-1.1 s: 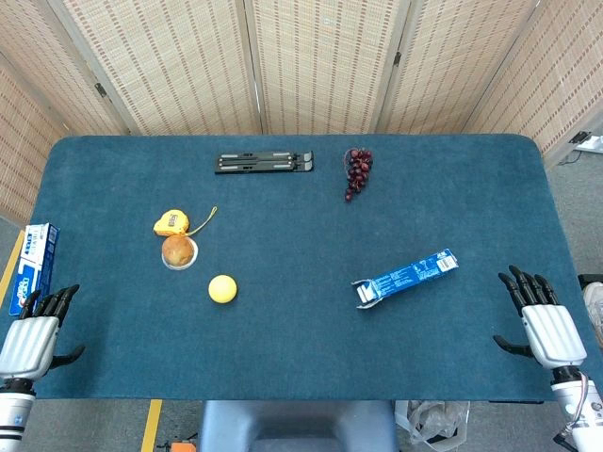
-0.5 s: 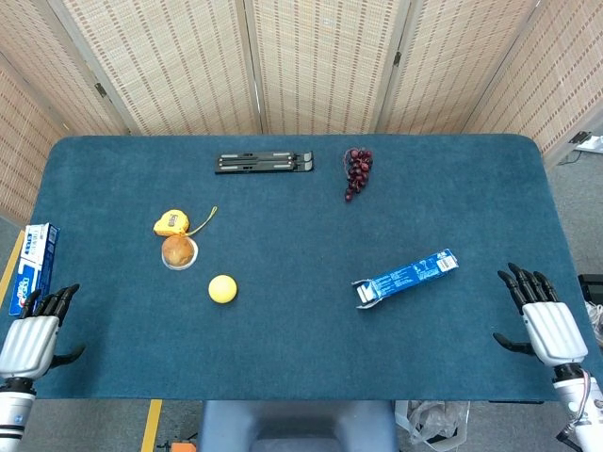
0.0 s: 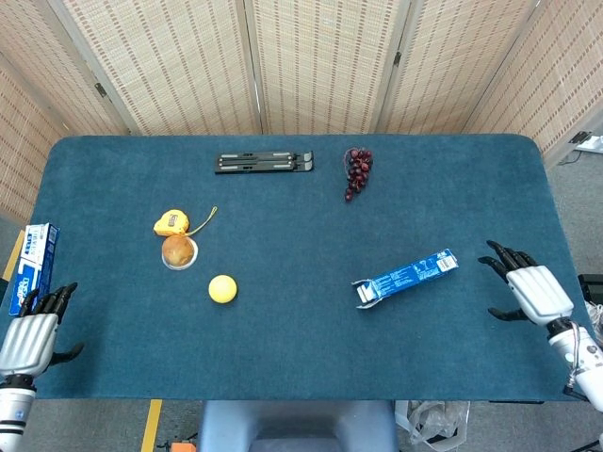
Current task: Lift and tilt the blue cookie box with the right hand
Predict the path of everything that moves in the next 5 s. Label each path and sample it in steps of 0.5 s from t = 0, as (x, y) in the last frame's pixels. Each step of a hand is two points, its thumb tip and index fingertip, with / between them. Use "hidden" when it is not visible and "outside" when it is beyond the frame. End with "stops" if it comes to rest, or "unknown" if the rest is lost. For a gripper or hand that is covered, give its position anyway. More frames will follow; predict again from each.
blue cookie box: (407, 278) (407, 278) (407, 278) (407, 278) (409, 277) (414, 269) (425, 255) (434, 240) (428, 240) (415, 253) (411, 279)
left robot hand: (83, 344)/(77, 282) (84, 343)/(78, 282) (84, 343)/(78, 282) (85, 344)/(79, 283) (85, 344)/(80, 283) (86, 344)/(82, 283) (90, 344)/(86, 284) (92, 344)/(90, 284) stops
right robot hand: (488, 310)/(478, 259) (470, 292)/(456, 247) (450, 282)/(436, 242) (446, 279)/(435, 246) (446, 274)/(439, 247) (452, 265)/(445, 237) (463, 250)/(449, 218) (472, 237)/(457, 202) (468, 246)/(456, 207) (455, 270)/(443, 225) (472, 297)/(463, 240)

